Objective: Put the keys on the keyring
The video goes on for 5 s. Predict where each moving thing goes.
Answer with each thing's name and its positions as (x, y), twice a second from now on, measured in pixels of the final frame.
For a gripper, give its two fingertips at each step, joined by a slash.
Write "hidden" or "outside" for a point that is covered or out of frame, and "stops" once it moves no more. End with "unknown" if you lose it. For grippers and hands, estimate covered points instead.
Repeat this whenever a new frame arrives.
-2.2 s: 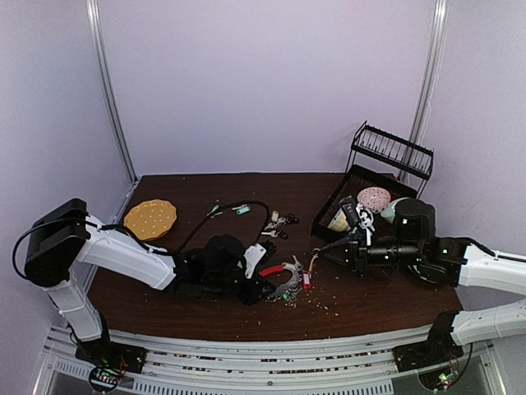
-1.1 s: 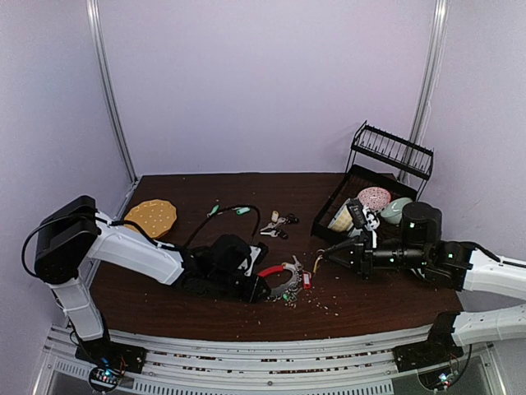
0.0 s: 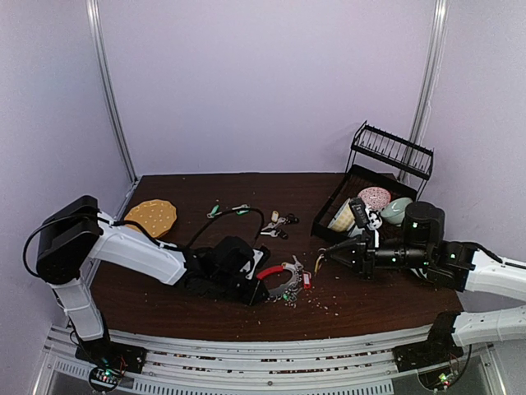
left gripper: (269, 292)/(265, 298) (270, 294)/(267, 299) (272, 295)/(269, 299) (270, 287)/(267, 291) (267, 280)/(266, 284) (267, 288)/(265, 292) (268, 291)/(266, 295) (262, 289)/(260, 293) (258, 289)/(256, 293) (258, 293)/(255, 297) (254, 292)/(252, 296)

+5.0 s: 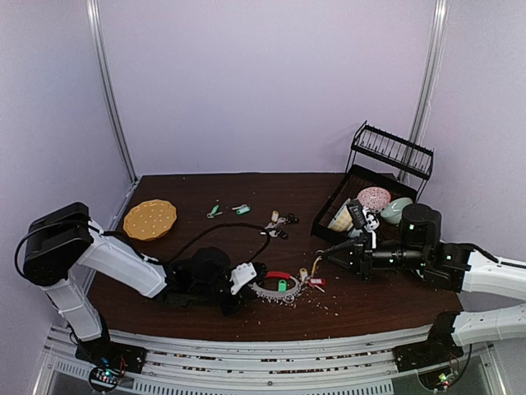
large keyring with red handle and tagged keys: (280, 286) (281, 283) (282, 281) (283, 278) (284, 276) (279, 282) (279, 289) stops
key with yellow tag: (316, 263) (315, 265) (306, 264) (296, 264) (287, 263) (291, 261) (295, 265) (296, 268) stops
left gripper: (254, 292)/(251, 296) (258, 286)/(256, 291) (265, 277)/(263, 281) (272, 267)/(270, 271) (280, 258)/(278, 262) (269, 267)/(266, 273) (260, 281)/(255, 289) (257, 285)/(252, 294) (261, 278)/(256, 287) (261, 283)/(256, 291) (260, 287)/(256, 295)
right gripper: (322, 253)/(322, 256) (321, 254)/(321, 258) (310, 254)/(310, 257) (300, 254)/(300, 257) (290, 253)/(290, 257) (296, 252)/(296, 255) (299, 256)/(299, 259) (301, 259)/(301, 262) stops

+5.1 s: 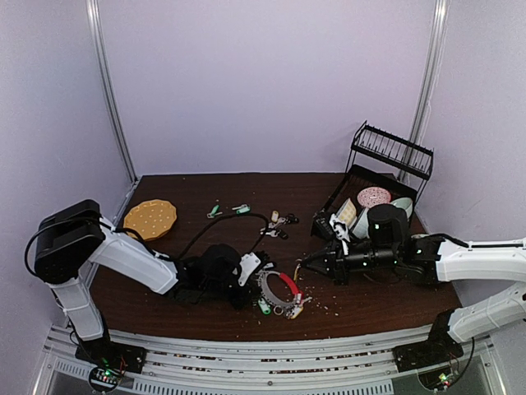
large keyring with red handle and tagged keys: (279, 293) (278, 292) (274, 292) (269, 295) (270, 299) (270, 299) (270, 299) (270, 299) (270, 299) (269, 298) (264, 296)
left gripper: (260, 288)/(256, 295) (261, 283)/(259, 289) (263, 278)/(262, 282) (268, 275)/(267, 278) (268, 276)/(266, 280) (256, 281)/(253, 286) (246, 285)/(243, 292) (248, 288)/(245, 294) (251, 292)/(248, 297) (254, 290)/(252, 294) (259, 279)/(258, 282)

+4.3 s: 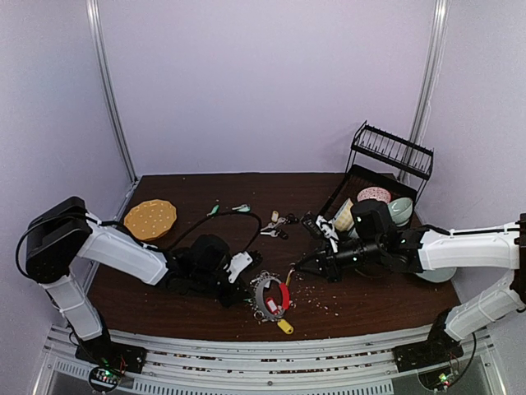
large keyring with red handle and tagged keys: (270, 299) (266, 297) (261, 295) (279, 278) (288, 266) (288, 263) (285, 263) (290, 262) (287, 268) (288, 266) (287, 259)
key with yellow tag: (289, 275) (289, 274) (289, 274) (292, 269) (291, 267) (291, 263) (292, 257) (294, 256) (295, 261) stops
left gripper: (252, 294)/(250, 298) (258, 283)/(256, 286) (263, 272)/(262, 274) (273, 261)/(272, 264) (287, 253)/(287, 255) (290, 250)/(290, 252) (290, 248)/(290, 250) (290, 250)/(290, 252) (289, 254)/(289, 257) (291, 253)/(291, 256) (295, 248)/(295, 251)
right gripper: (294, 265)/(294, 268) (294, 265)/(294, 268) (293, 264)/(293, 268) (297, 258)/(297, 261) (297, 256)/(297, 260) (296, 253)/(296, 256) (296, 249)/(296, 253) stops

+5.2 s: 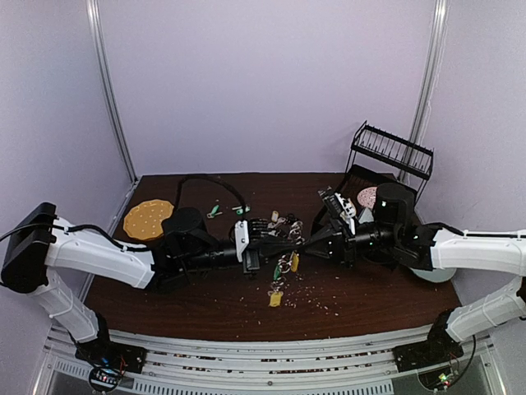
large keyring with red handle and tagged keys: (285, 255) (286, 257) (287, 258) (288, 257) (296, 255) (297, 266) (296, 261) (294, 260) (294, 257) (293, 257) (286, 252)
key with yellow tag: (295, 260) (297, 257) (296, 255) (295, 256) (302, 247) (304, 255) (302, 259) (302, 259) (299, 254) (297, 252) (296, 251)
left gripper: (297, 244)/(297, 247) (296, 241)/(296, 244) (296, 239)/(296, 242) (294, 238)/(294, 243) (282, 229)/(283, 246) (287, 237)/(288, 254) (294, 244)/(294, 254) (297, 247)/(297, 252) (296, 244)/(296, 246) (294, 242)/(294, 244) (295, 239)/(295, 241)
right gripper: (298, 247)/(298, 250) (304, 232)/(304, 243) (303, 229)/(303, 241) (297, 235)/(298, 242) (304, 232)/(304, 236) (303, 241)/(304, 244) (301, 245)/(302, 248) (300, 246)/(301, 249) (301, 242)/(302, 248) (301, 240)/(301, 247) (299, 238)/(299, 243)

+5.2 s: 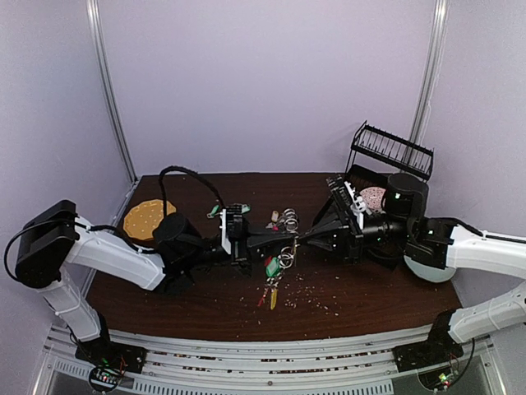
large keyring with red handle and tagged keys: (280, 246) (285, 233) (306, 243) (304, 245) (302, 245) (311, 246) (307, 253) (306, 253) (304, 253) (302, 255) (300, 250)
key with yellow tag: (296, 249) (298, 236) (306, 240) (308, 241) (309, 241) (316, 239) (315, 253) (313, 253) (307, 253) (307, 248) (302, 247)
left gripper: (296, 235)/(296, 238) (303, 219)/(303, 222) (307, 228)/(307, 230) (305, 226)/(305, 229) (301, 226)/(302, 233) (296, 226)/(302, 242) (303, 238)/(301, 245) (305, 239)/(304, 244) (303, 243)/(303, 247) (302, 238)/(302, 241) (300, 234)/(300, 237)
right gripper: (298, 235)/(298, 239) (302, 225)/(302, 230) (315, 224)/(313, 239) (309, 218)/(310, 230) (304, 222)/(305, 229) (311, 225)/(311, 228) (310, 239)/(311, 243) (310, 239)/(311, 243) (310, 237)/(311, 247) (312, 232)/(311, 241) (306, 234)/(307, 238)

